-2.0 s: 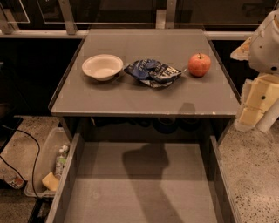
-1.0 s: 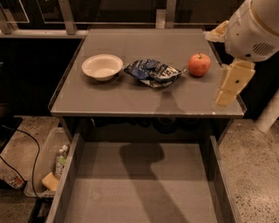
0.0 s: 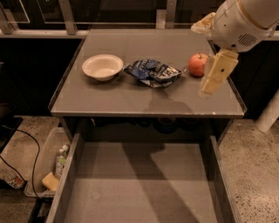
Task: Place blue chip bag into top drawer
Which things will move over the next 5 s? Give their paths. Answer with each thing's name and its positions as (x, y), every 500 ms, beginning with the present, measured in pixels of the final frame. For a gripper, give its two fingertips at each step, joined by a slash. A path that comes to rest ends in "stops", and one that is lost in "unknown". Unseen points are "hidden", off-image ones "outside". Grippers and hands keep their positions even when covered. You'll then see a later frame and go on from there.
robot gripper with yellow fingers: (204, 96)/(192, 28) (191, 93)/(187, 31) (177, 88)/(179, 37) (166, 87)/(170, 43) (157, 88)/(164, 47) (148, 88)/(158, 52) (143, 90)/(155, 56) (144, 85)/(152, 60) (145, 81)/(150, 64) (146, 78)/(150, 66) (146, 76)/(150, 67)

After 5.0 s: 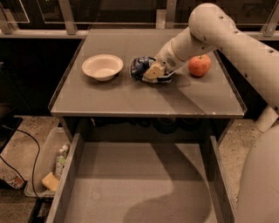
blue chip bag: (152, 70) (159, 72) (168, 74) (178, 80) (185, 103) (189, 124) (186, 131) (180, 155) (167, 164) (157, 167) (154, 171)
robot gripper with yellow fingers: (146, 76)/(150, 67) (153, 78)/(157, 68) (162, 79)/(166, 68) (171, 86)/(175, 73) (179, 110)/(183, 96) (182, 132)/(188, 117) (180, 139)/(185, 124) (175, 164)/(180, 148) (163, 173)/(168, 158) (152, 175)/(158, 162) (150, 178)/(154, 166)

